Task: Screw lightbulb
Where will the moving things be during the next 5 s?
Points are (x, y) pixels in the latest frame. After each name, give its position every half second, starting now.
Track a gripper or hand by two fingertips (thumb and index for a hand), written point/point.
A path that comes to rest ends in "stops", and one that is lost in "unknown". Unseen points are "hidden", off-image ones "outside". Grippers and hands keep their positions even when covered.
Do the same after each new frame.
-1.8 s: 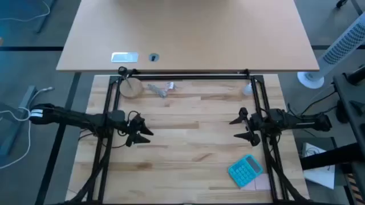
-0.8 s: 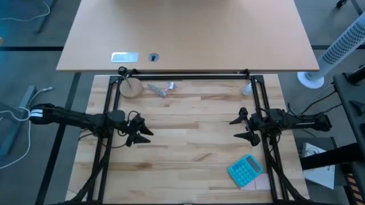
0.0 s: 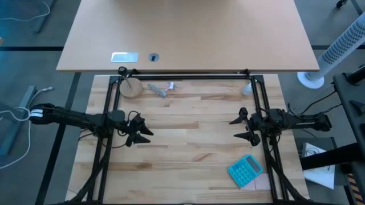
robot's left gripper: (153, 135)/(150, 142) (153, 135)/(150, 142) (153, 135)/(150, 142) (151, 104)/(151, 106) (162, 97)/(165, 99) (174, 94)/(182, 93) (186, 93)/(196, 93) (189, 100)/(198, 101) (190, 104)/(199, 106) (199, 114)/(207, 118) (209, 121)/(217, 125)

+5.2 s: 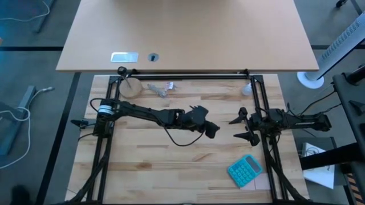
passerby's hand: outside outside (26, 68)/(32, 73) (38, 40)/(47, 45) outside outside outside outside outside outside outside
robot's left gripper: (213, 124)/(220, 128) (208, 124)/(213, 133) (175, 99)/(180, 108) (162, 82)/(168, 87) (158, 54)/(165, 58) (126, 53)/(137, 56) (110, 61)/(121, 61) (115, 77)/(125, 78) (119, 83)/(128, 83) (108, 82)/(119, 84) (109, 83)/(119, 85)
robot's right gripper: (233, 135)/(229, 124) (231, 134)/(229, 121) (235, 119)/(235, 106) (248, 86)/(250, 85) (259, 68)/(260, 74) (245, 56)/(255, 62) (215, 48)/(227, 50) (188, 80)/(198, 75) (201, 71)/(212, 68) (221, 78)/(232, 78) (233, 78)/(243, 79)

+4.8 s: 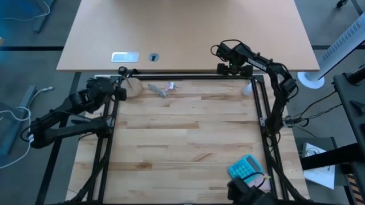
white lightbulb: (248, 89) (248, 89) (248, 89) (248, 89) (248, 89) (248, 89) (248, 89) (243, 91) (227, 95) (203, 102) (179, 111)
robot's left gripper: (109, 83)/(120, 85) (108, 84)/(119, 86) (111, 86)/(121, 89) (112, 87)/(122, 90) (113, 87)/(123, 90) (113, 87)/(123, 90) (113, 88)/(123, 91) (113, 88)/(123, 91) (112, 87)/(122, 90) (112, 86)/(122, 89) (117, 90)/(126, 94)
robot's right gripper: (228, 76)/(238, 77) (241, 83)/(250, 85) (243, 87)/(252, 90) (243, 92)/(252, 96) (243, 92)/(253, 95) (243, 91)/(252, 94) (243, 90)/(252, 93) (240, 90)/(248, 94) (219, 96)/(227, 98) (200, 106)/(208, 104) (182, 116)/(186, 109)

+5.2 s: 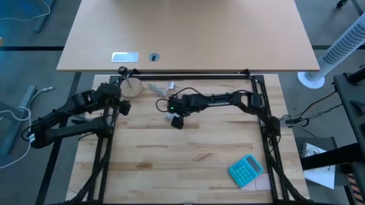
robot's left gripper: (121, 96)/(129, 102) (122, 100)/(129, 106) (113, 93)/(122, 96) (118, 86)/(127, 90) (114, 84)/(124, 85) (118, 85)/(128, 86) (116, 81)/(127, 81) (118, 76)/(128, 77) (118, 77)/(128, 76) (120, 73)/(130, 71) (122, 73)/(129, 72)
robot's right gripper: (175, 118)/(178, 110) (170, 119)/(174, 109) (169, 108)/(175, 97) (175, 85)/(184, 75) (177, 88)/(185, 78) (177, 88)/(185, 78) (177, 88)/(185, 78) (177, 89)/(184, 78) (179, 85)/(185, 74) (181, 85)/(187, 74) (185, 85)/(190, 75)

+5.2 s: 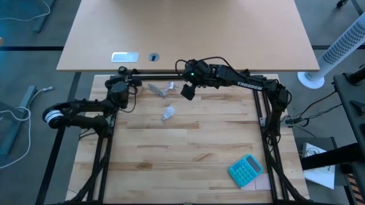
lamp with round wooden base: (130, 85) (130, 85) (135, 81) (145, 73) (165, 65) (193, 71) (206, 98) (205, 118) (200, 115) stops
robot's left gripper: (122, 72)/(128, 71) (122, 71)/(128, 70) (125, 68)/(131, 68) (137, 58)/(142, 58) (159, 48)/(165, 50) (189, 53)/(194, 56) (209, 84)/(213, 89) (204, 99)/(209, 103) (200, 101)/(205, 104) (199, 102)/(204, 106) (196, 101)/(203, 107)
robot's right gripper: (184, 85)/(189, 75) (185, 83)/(191, 73) (190, 82)/(195, 72) (198, 70)/(205, 60) (203, 68)/(210, 58) (221, 73)/(227, 64) (227, 98)/(231, 89) (224, 118)/(228, 109) (221, 131)/(224, 121) (220, 142)/(223, 129) (224, 139)/(227, 125)

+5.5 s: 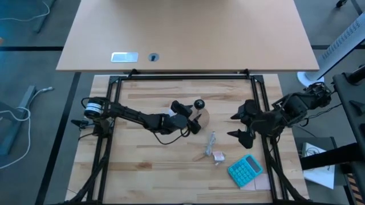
robot's left gripper: (193, 106)/(201, 114) (185, 117)/(192, 126) (187, 121)/(194, 129) (191, 114)/(197, 119) (194, 113)/(199, 117) (197, 120)/(199, 122) (181, 108)/(186, 111) (170, 101)/(179, 105) (165, 105)/(173, 113) (165, 104)/(174, 113) (163, 107)/(172, 116)

